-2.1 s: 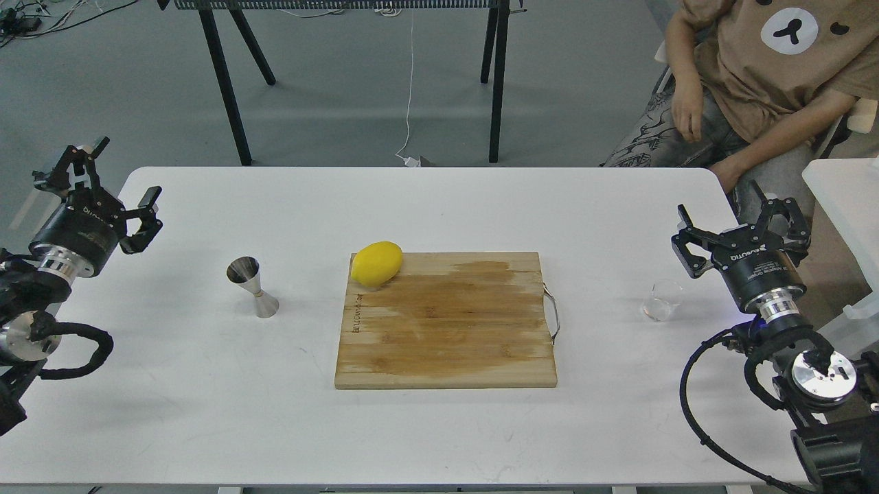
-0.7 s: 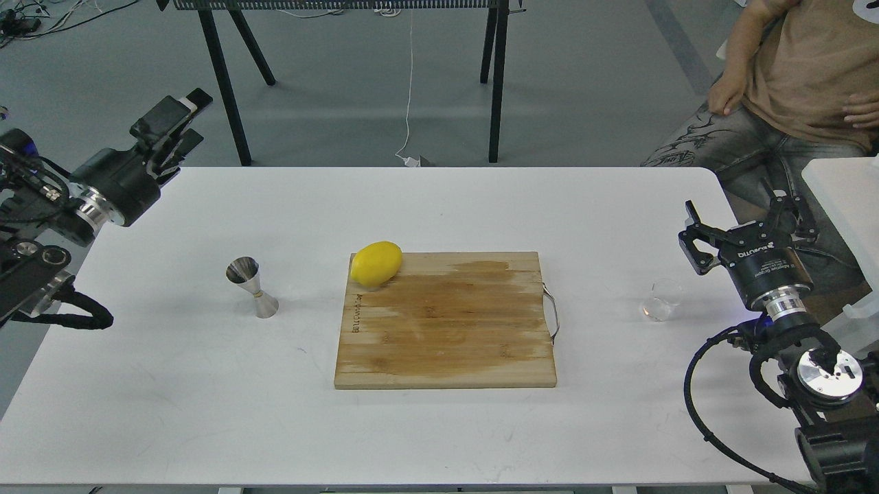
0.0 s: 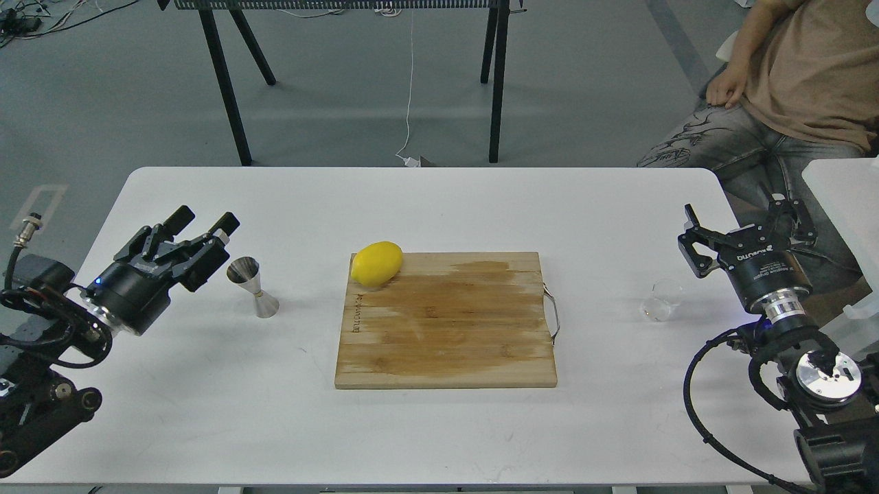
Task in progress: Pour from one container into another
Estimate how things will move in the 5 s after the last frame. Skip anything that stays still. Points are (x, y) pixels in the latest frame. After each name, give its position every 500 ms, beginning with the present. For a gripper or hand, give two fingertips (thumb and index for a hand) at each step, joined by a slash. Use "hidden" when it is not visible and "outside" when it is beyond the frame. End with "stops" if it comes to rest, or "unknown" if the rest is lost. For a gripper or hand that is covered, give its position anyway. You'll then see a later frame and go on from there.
steel jigger: (253, 287) (253, 287) (253, 287) (253, 287) (253, 287) (253, 286) (254, 281) (314, 220) (390, 165) (429, 232) (452, 281)
human hand on the left: (733, 99)/(725, 107) (736, 99)/(727, 107) (740, 98)/(729, 106) (753, 90)/(740, 97) (753, 90)/(739, 97) (751, 91)/(737, 98) (749, 91)/(736, 99) (752, 87)/(741, 96) stops
robot's left gripper: (241, 233)/(200, 224) (265, 295)/(224, 286) (274, 299)/(232, 293) (288, 289)/(247, 284) (297, 284)/(263, 279) (281, 278)/(263, 276) (274, 276)/(271, 276) (289, 132)/(285, 131) (441, 165)/(438, 163) (501, 253)/(498, 251) (478, 279)/(474, 275)

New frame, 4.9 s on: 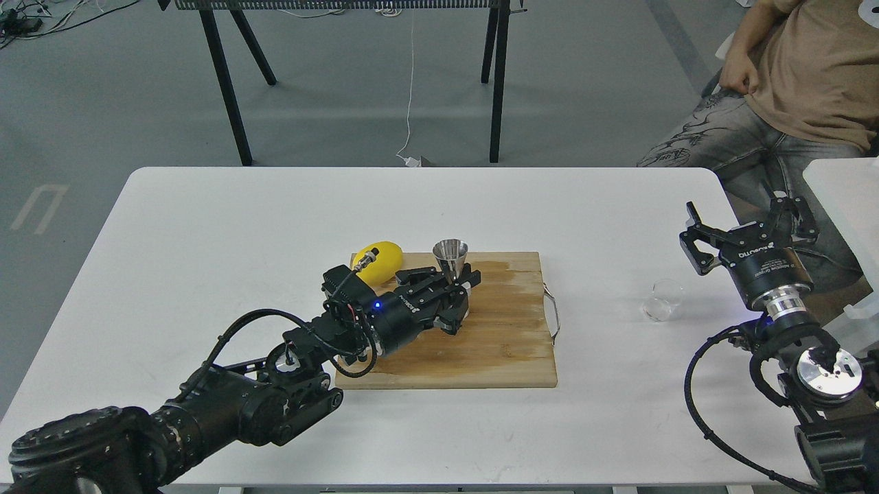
steel jigger: (452, 280) (452, 290) (452, 300) (452, 306) (453, 311) stops
robot's left gripper: (478, 278)/(475, 275) (479, 289)/(471, 283) (481, 297)/(470, 287) (483, 300)/(466, 287) (487, 309)/(455, 283) (485, 322)/(450, 295) (483, 341)/(449, 314) (476, 340)/(441, 314) (458, 337)/(425, 310) (325, 240)/(291, 237) (216, 179)/(221, 221)
robot's right gripper: (761, 182)/(695, 202) (756, 183)/(690, 204) (754, 184)/(689, 204) (755, 183)/(690, 204) (756, 184)/(690, 205) (754, 185)/(689, 205) (755, 185)/(690, 206) (754, 186)/(689, 207) (754, 187)/(689, 207) (754, 186)/(689, 206) (730, 188)/(669, 213)

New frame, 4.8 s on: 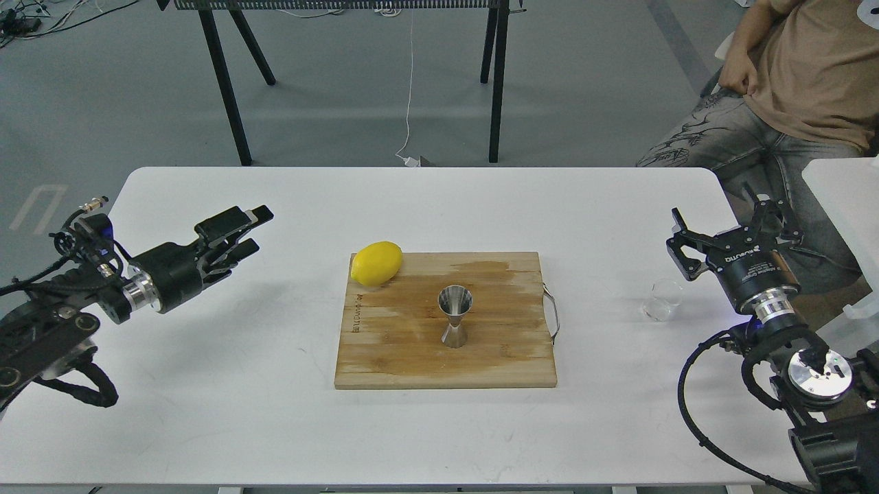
robot's left gripper: (269, 215)/(255, 244) (120, 129)/(151, 177) (116, 137)/(147, 185) (132, 144)/(163, 191) (134, 148)/(164, 195) (133, 150)/(162, 197) (131, 152)/(160, 199) stops
robot's right gripper: (743, 186)/(680, 208) (730, 184)/(668, 209) (747, 170)/(681, 192) (794, 218)/(729, 217) (770, 265)/(707, 266) (723, 296)/(666, 301) (707, 295)/(652, 302) (694, 294)/(640, 301) (678, 296)/(638, 302) (674, 297)/(641, 302) (667, 301)/(641, 306)

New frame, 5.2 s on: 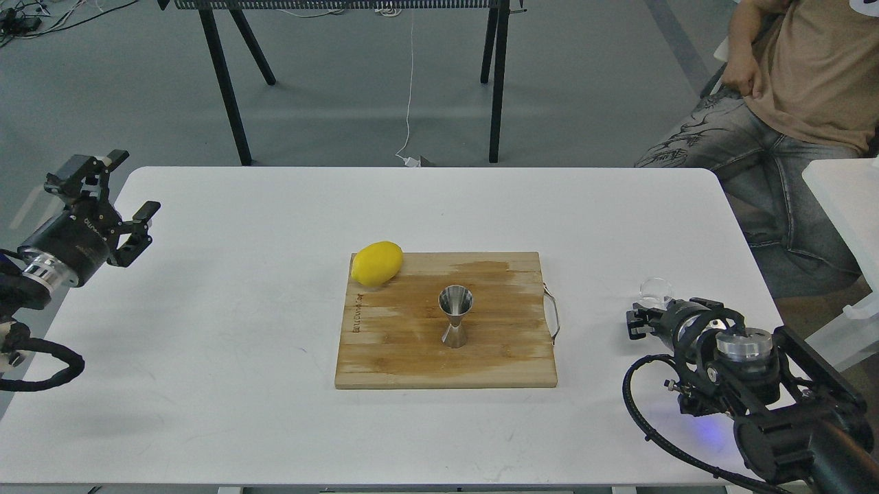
small clear glass cup: (654, 299) (654, 299) (654, 298) (655, 272) (627, 197) (547, 198) (489, 220) (463, 239) (465, 242) (454, 253) (442, 263)
human hand on the left: (761, 89)/(751, 97) (781, 117)/(773, 129) (795, 208)/(780, 219) (816, 199)/(805, 210) (832, 168)/(823, 181) (857, 155)/(850, 171) (863, 151)/(856, 166) (851, 152)/(844, 167) (842, 154)/(835, 167) (838, 152)/(829, 166) (820, 143)/(812, 155)
robot's right gripper: (667, 301)/(642, 306) (666, 303)/(642, 307) (665, 300)/(642, 305) (665, 278)/(641, 283) (640, 186)/(617, 201) (552, 171)/(536, 193) (497, 195)/(490, 218) (466, 214)/(464, 236) (471, 215)/(470, 236) (459, 227)/(459, 248) (446, 237)/(448, 256)

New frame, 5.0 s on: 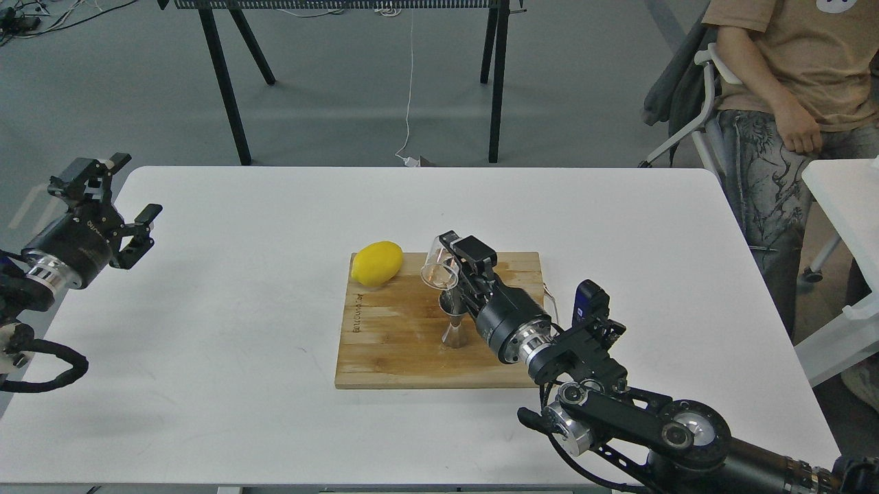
small clear glass cup: (442, 263) (445, 262) (444, 262) (444, 264) (444, 266) (442, 268) (445, 265) (487, 234) (546, 196) (655, 226) (689, 278)
robot's right gripper: (446, 237)/(448, 256) (449, 236)/(452, 254) (449, 233)/(454, 250) (445, 240)/(451, 256) (444, 239)/(452, 254) (443, 240)/(450, 255) (444, 238)/(451, 253) (450, 227)/(456, 243) (530, 163)/(517, 185) (679, 214)/(653, 220) (699, 299)/(676, 297)

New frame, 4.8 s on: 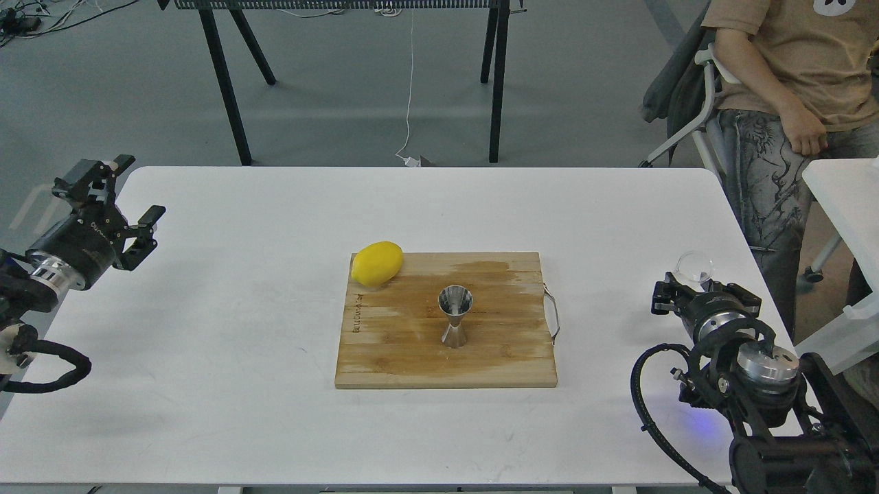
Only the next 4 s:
small clear glass cup: (692, 272) (682, 293) (674, 301) (668, 301) stops
robot's left gripper: (130, 160)/(158, 206) (130, 160)/(158, 206) (129, 160)/(157, 206) (126, 162)/(154, 208) (127, 162)/(155, 208) (127, 162)/(155, 208) (122, 165)/(149, 211) (126, 165)/(154, 212) (113, 153)/(147, 200)
robot's right gripper: (700, 283)/(677, 282) (694, 303)/(671, 302) (680, 302)/(653, 302) (682, 304)/(651, 303) (687, 304)/(647, 304) (684, 303)/(631, 305) (704, 284)/(648, 288) (766, 134)/(695, 161) (759, 150)/(690, 172)

